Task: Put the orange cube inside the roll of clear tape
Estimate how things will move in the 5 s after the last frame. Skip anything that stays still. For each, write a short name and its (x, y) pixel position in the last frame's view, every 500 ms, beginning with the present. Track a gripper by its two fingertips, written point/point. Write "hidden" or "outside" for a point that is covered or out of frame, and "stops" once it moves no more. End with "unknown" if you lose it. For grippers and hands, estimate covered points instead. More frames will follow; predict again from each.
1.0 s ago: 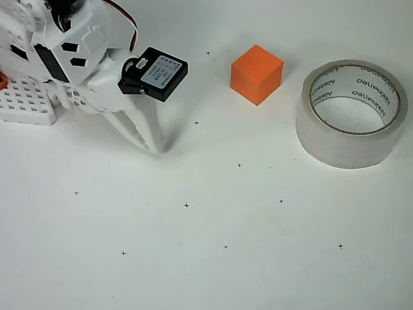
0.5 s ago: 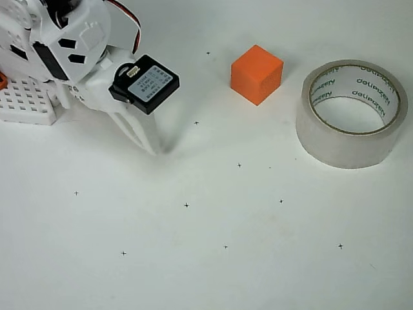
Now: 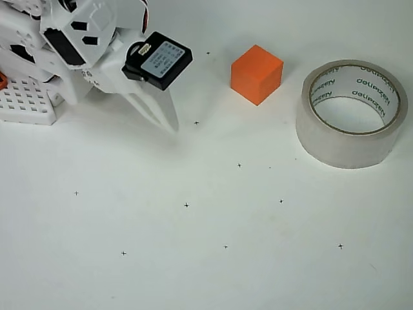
orange cube: (257, 75) (257, 75) (257, 75) (257, 75) (257, 75) (257, 75) (257, 75) (265, 74) (286, 68) (310, 60) (331, 69)
white robot gripper: (169, 131)/(176, 132) (172, 99)/(179, 105) (202, 66)/(233, 72) (216, 55)/(263, 59) (224, 53)/(279, 58) (222, 57)/(283, 66) (227, 66)/(286, 76) (242, 68)/(288, 75) (264, 63)/(308, 67) (287, 56)/(333, 57) (303, 57)/(355, 54)

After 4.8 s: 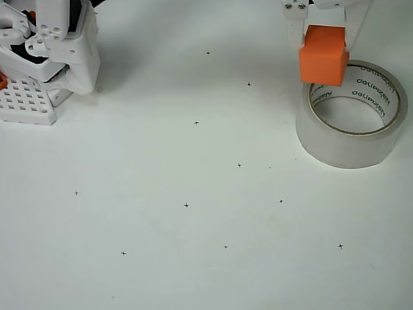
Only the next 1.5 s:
orange cube: (324, 56) (342, 90) (357, 117) (356, 118)
white robot gripper: (301, 52)/(348, 51) (307, 64)/(365, 59) (313, 76)/(381, 66) (319, 83)/(391, 70)

